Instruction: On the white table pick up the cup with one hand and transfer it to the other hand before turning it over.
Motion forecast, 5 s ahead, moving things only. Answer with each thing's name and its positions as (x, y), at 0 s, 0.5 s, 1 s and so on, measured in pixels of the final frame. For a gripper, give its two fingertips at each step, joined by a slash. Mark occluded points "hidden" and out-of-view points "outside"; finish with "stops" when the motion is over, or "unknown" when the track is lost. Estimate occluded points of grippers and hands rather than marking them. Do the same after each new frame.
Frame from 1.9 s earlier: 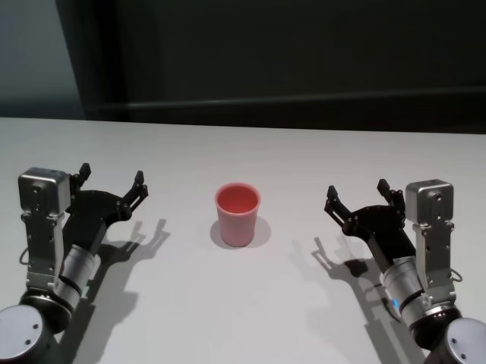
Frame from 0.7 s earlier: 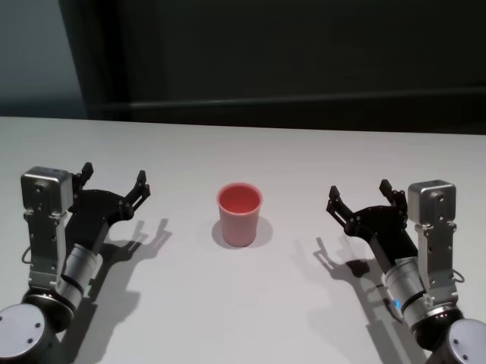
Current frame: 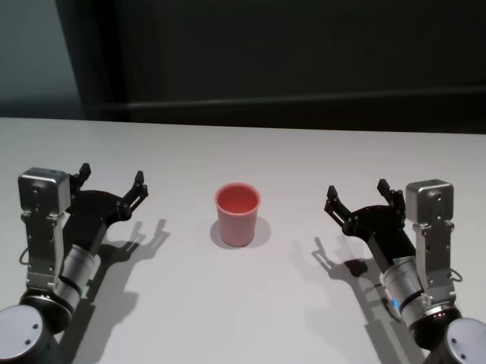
robot's left gripper: (89, 166)/(138, 174) (89, 166)/(138, 174) (89, 166)/(138, 174) (89, 166)/(138, 174) (90, 162)/(139, 172) (88, 142)/(138, 160) (92, 110)/(141, 140) (118, 83)/(159, 127) (152, 79)/(177, 134) (178, 90)/(187, 149) (194, 103)/(193, 161)

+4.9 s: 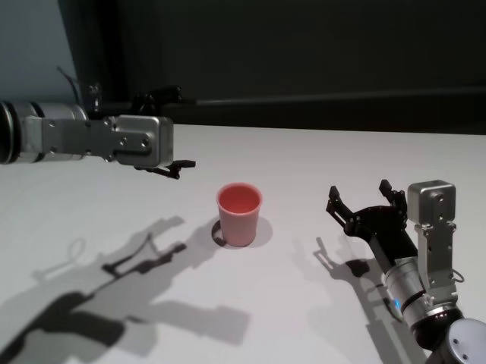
robot's left gripper: (191, 100)/(192, 158) (202, 115)/(197, 172) (206, 127)/(197, 183) (208, 141)/(196, 195) (213, 158)/(195, 209) (221, 171)/(197, 217) (227, 175)/(201, 219) (236, 185)/(207, 226) (244, 193)/(213, 232) (245, 199)/(213, 236) (246, 205)/(213, 242)

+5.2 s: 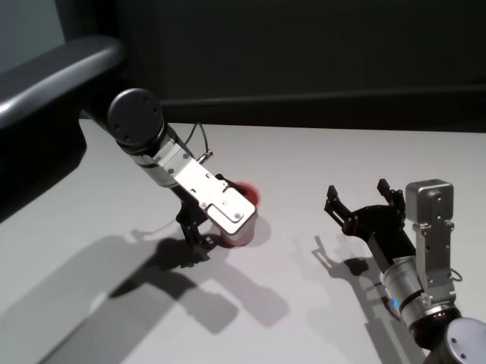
pink plastic cup: (238, 214) (238, 214) (238, 214) (238, 214) (238, 213) (238, 212) (238, 207) (240, 205) (248, 195) (252, 175) (252, 158)
robot's left gripper: (246, 206)/(213, 242) (246, 202)/(214, 238) (246, 201)/(214, 238) (245, 204)/(217, 236) (240, 210)/(222, 231) (234, 215)/(226, 224) (231, 217)/(228, 220) (233, 216)/(231, 219) (242, 210)/(240, 214) (250, 195)/(249, 199) (251, 177)/(252, 181)

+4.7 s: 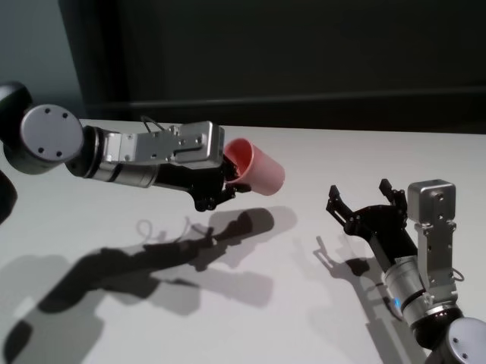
pink plastic cup: (253, 167) (252, 152) (251, 136) (251, 121) (261, 120) (269, 117) (272, 114) (272, 115) (273, 117) stops
robot's left gripper: (251, 187)/(251, 191) (252, 171)/(252, 175) (252, 155)/(253, 158) (252, 137)/(254, 140) (259, 132)/(261, 136) (268, 132)/(270, 136) (273, 130)/(275, 134) (272, 129)/(274, 132) (271, 133)/(273, 137) stops

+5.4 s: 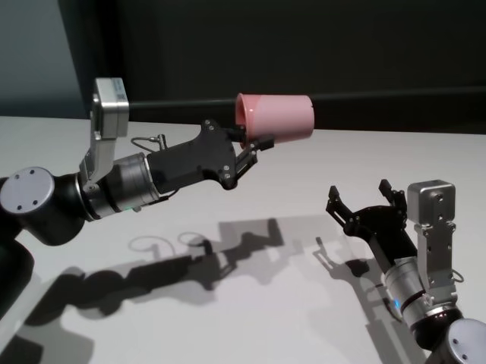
robot's right gripper: (334, 187)/(381, 182) (337, 186)/(384, 183) (351, 180)/(395, 183) (365, 168)/(403, 178) (373, 152)/(405, 167) (378, 138)/(404, 157) (382, 129)/(402, 151) (384, 125)/(400, 148) (382, 122)/(395, 145) (381, 119)/(391, 143) (379, 114)/(386, 139)

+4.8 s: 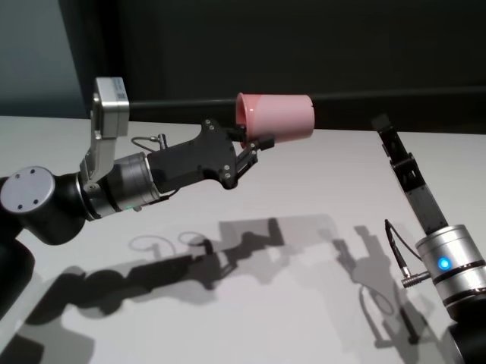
robot's right gripper: (380, 116)/(388, 140) (377, 110)/(381, 136) (367, 104)/(365, 132) (351, 98)/(346, 128) (339, 95)/(333, 124) (331, 93)/(325, 123) (322, 94)/(316, 124) (312, 94)/(305, 123) (306, 90)/(297, 120) (302, 89)/(292, 120) (299, 89)/(289, 120)

